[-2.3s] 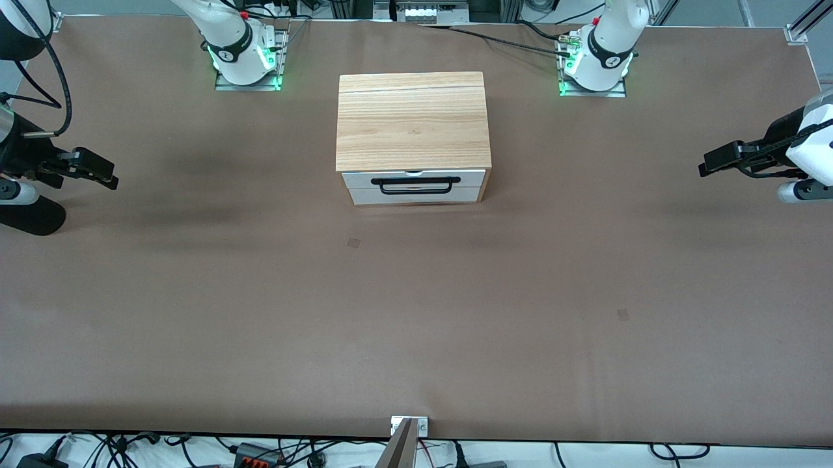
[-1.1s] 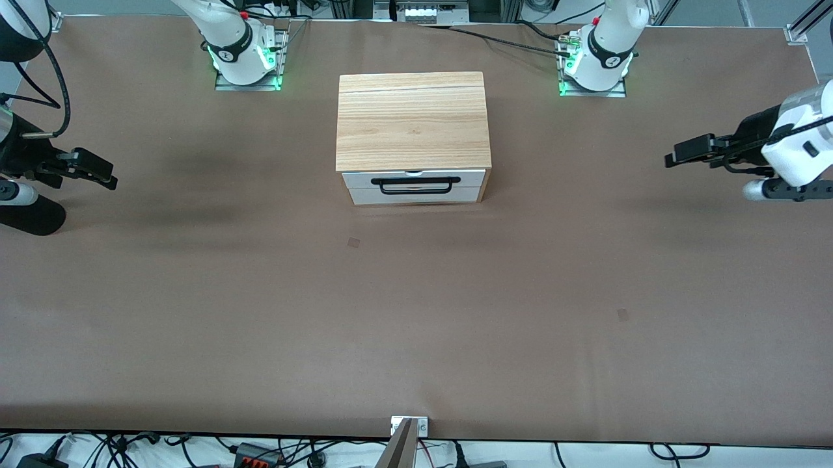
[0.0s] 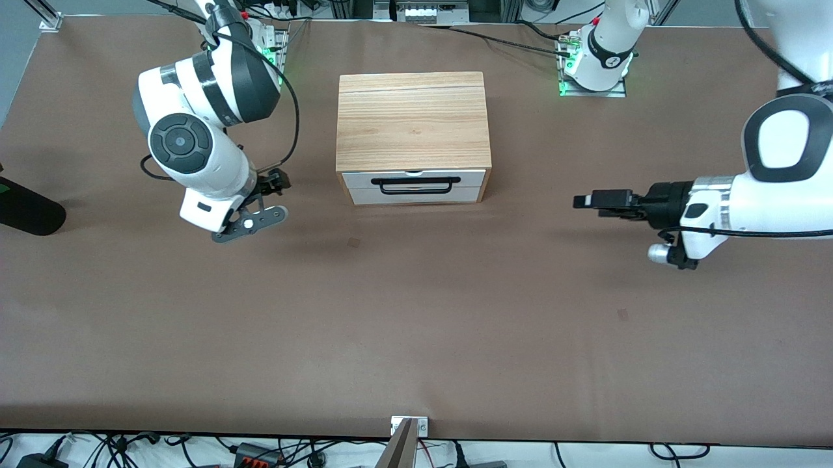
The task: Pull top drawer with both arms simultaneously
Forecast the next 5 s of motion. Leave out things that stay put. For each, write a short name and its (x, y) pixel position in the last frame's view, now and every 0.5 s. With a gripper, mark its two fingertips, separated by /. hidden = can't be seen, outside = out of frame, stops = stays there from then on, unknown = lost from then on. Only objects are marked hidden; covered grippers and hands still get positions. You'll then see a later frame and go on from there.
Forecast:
robot's left gripper: (574, 201)/(597, 210) (527, 226)/(544, 236) (501, 231)/(513, 243) (483, 223)/(486, 235) (471, 195)/(471, 208) (458, 182)/(454, 197) (450, 181)/(447, 193) (445, 184)/(444, 190) (443, 186)/(442, 190) (443, 188)/(442, 191) (444, 196)/(443, 199)
robot's right gripper: (235, 207)/(276, 192) (304, 208)/(336, 193) (357, 213)/(375, 197) (378, 211)/(384, 194) (389, 195)/(390, 184) (393, 190)/(393, 183) (393, 186)/(393, 182) (393, 186)/(393, 183) (393, 186)/(393, 183) (393, 186)/(393, 183) (394, 195)/(394, 192)

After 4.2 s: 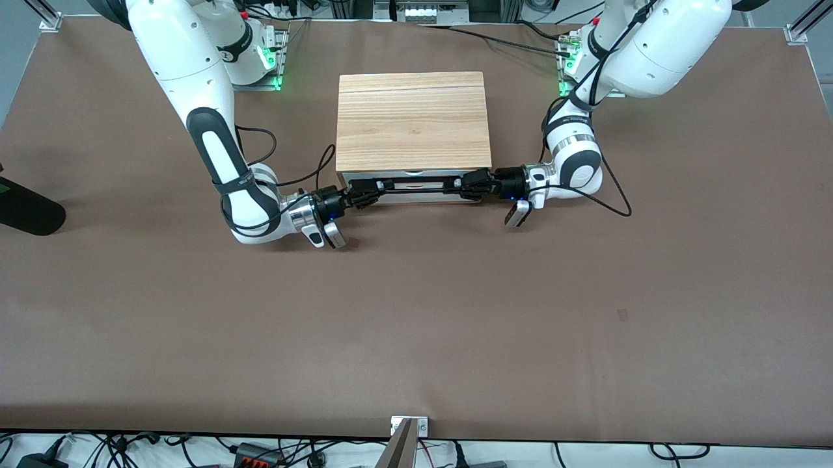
white-fronted wooden drawer with black handle: (414, 138) (414, 146) (414, 154) (414, 164) (414, 172) stops
robot's left gripper: (443, 187)/(442, 190) (443, 189)/(442, 192) (445, 204)/(444, 207) (446, 215)/(445, 218) (448, 224)/(447, 226) (448, 226)/(447, 229) (455, 243)/(454, 247) (460, 248)/(459, 255) (469, 257)/(467, 263) (476, 259)/(474, 265) (504, 262)/(506, 268)
robot's right gripper: (393, 186)/(393, 183) (393, 187)/(393, 184) (396, 203)/(395, 200) (396, 214)/(396, 212) (398, 223)/(397, 221) (398, 226)/(398, 223) (397, 233)/(396, 227) (392, 242)/(390, 229) (355, 265)/(361, 253) (304, 246)/(327, 236) (219, 234)/(247, 228)

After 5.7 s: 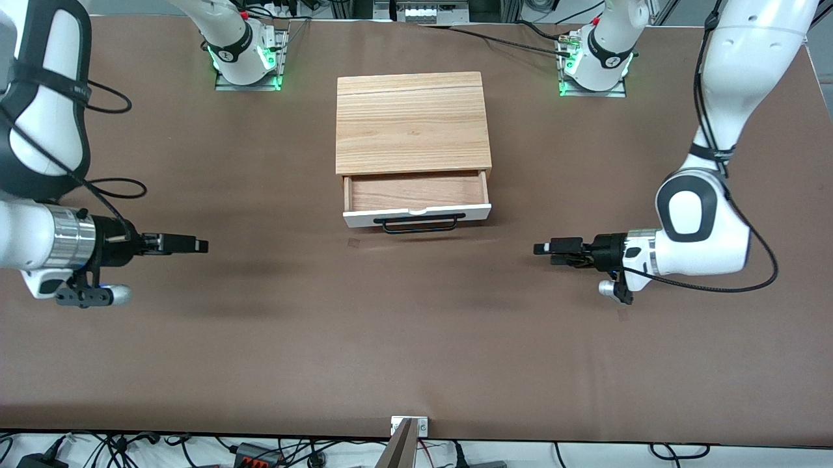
robot's left gripper: (534, 250)/(550, 260) (552, 249)/(577, 262) (595, 247)/(630, 263) (648, 230)/(691, 246) (735, 194)/(791, 206) (726, 194)/(780, 203) (715, 177)/(768, 184) (712, 175)/(766, 181) (700, 162)/(755, 170) stops
robot's right gripper: (168, 247)/(203, 246) (83, 226)/(134, 227) (28, 204)/(83, 209) (35, 191)/(89, 195) (61, 167)/(111, 171) (52, 167)/(104, 171) (52, 168)/(103, 171) (57, 169)/(107, 171) stops

